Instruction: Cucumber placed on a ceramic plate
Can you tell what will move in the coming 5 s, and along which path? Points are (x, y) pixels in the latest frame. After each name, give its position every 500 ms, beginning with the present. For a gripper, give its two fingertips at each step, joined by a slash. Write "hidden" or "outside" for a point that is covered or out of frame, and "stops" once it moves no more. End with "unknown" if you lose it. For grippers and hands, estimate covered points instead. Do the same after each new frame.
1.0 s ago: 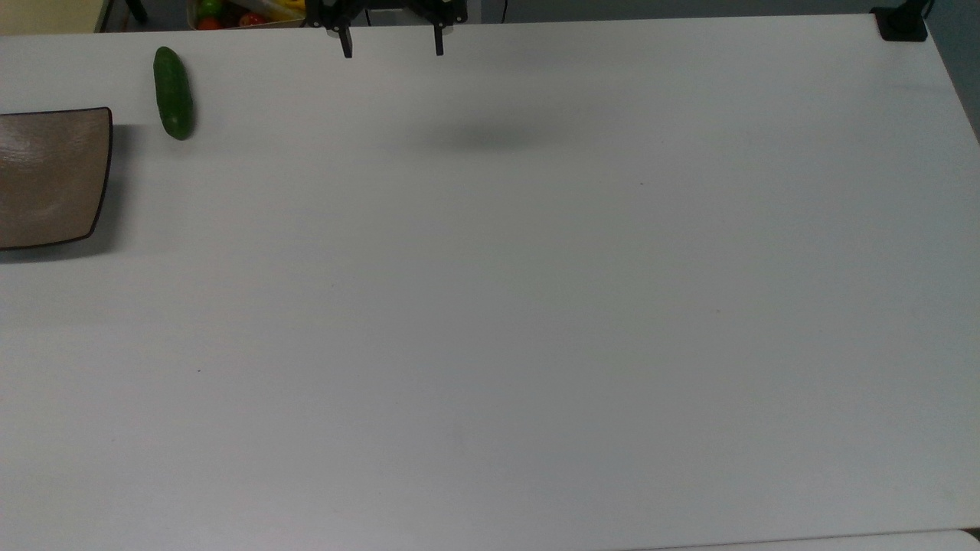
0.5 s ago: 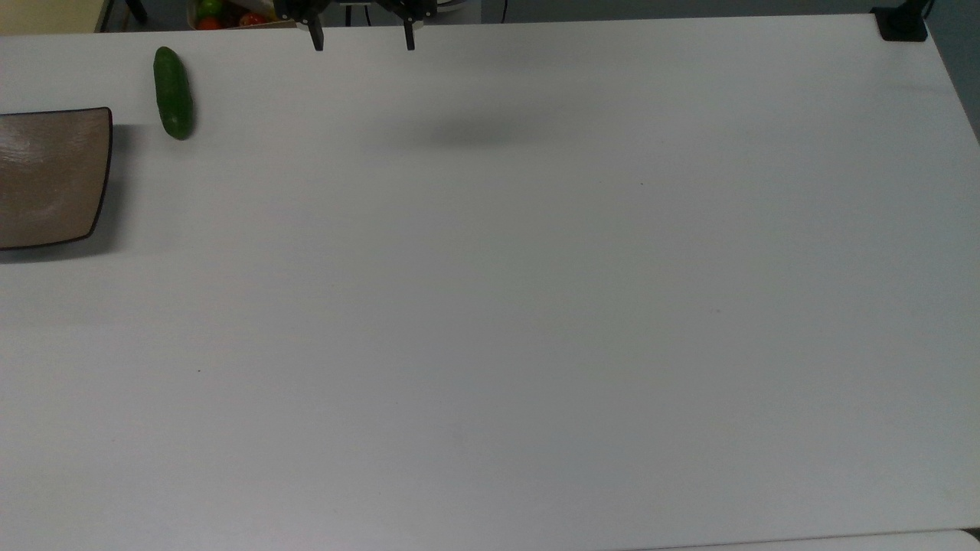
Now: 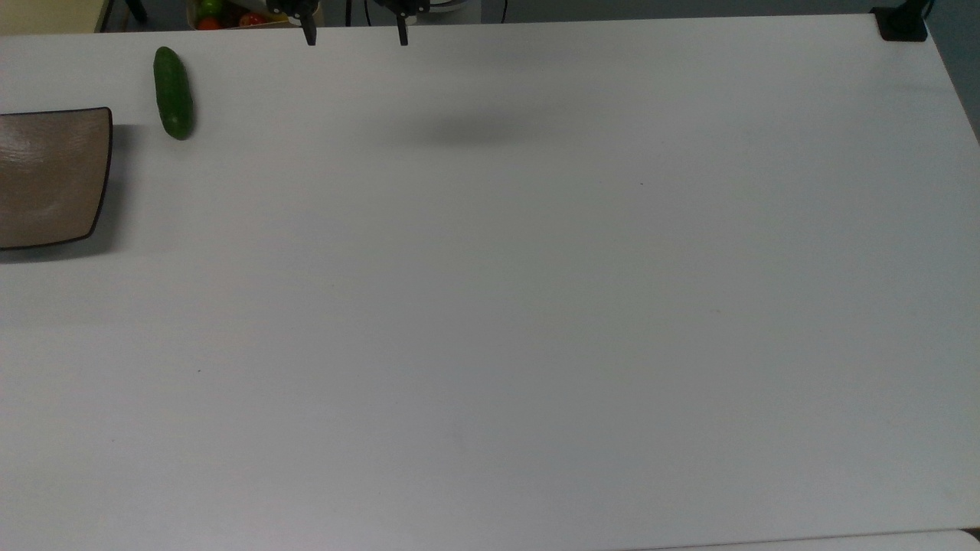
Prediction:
green cucumber: (175, 93) (175, 93) (175, 93) (175, 93) (175, 93) (175, 95) (183, 110) (160, 126) (67, 138) (43, 165) (43, 175)
gripper: (316, 40)/(400, 39) outside/(310, 0) outside/(208, 3) (107, 34)/(175, 37) (128, 70)/(190, 69) (161, 95)/(201, 93) (167, 106)/(196, 104) (151, 124)/(183, 124) (56, 135)/(86, 141) (11, 134)/(65, 148) (2, 123)/(62, 140)

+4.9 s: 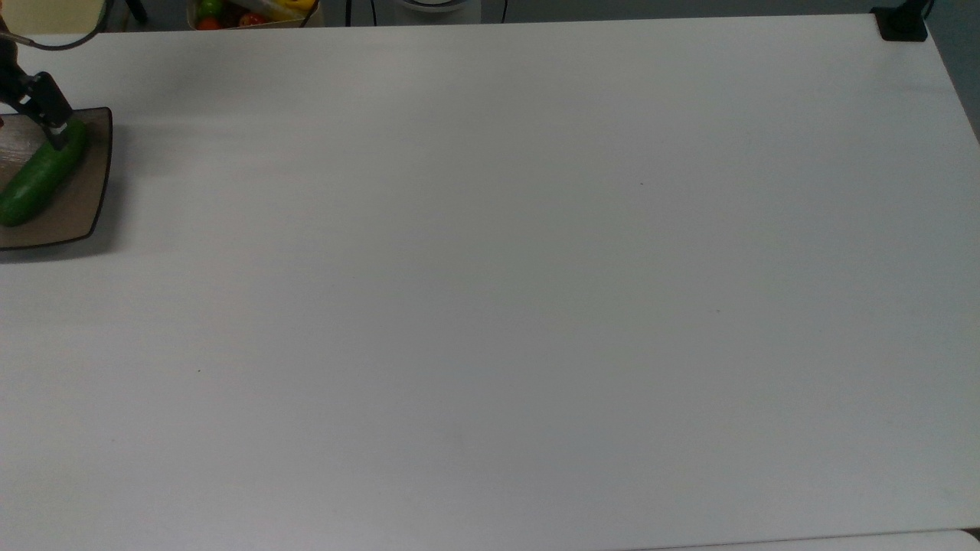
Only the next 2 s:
gripper: (0, 127)/(60, 144) (71, 96)/(132, 113) (202, 64)/(278, 76) (293, 80)/(374, 89) (314, 50)/(397, 58)

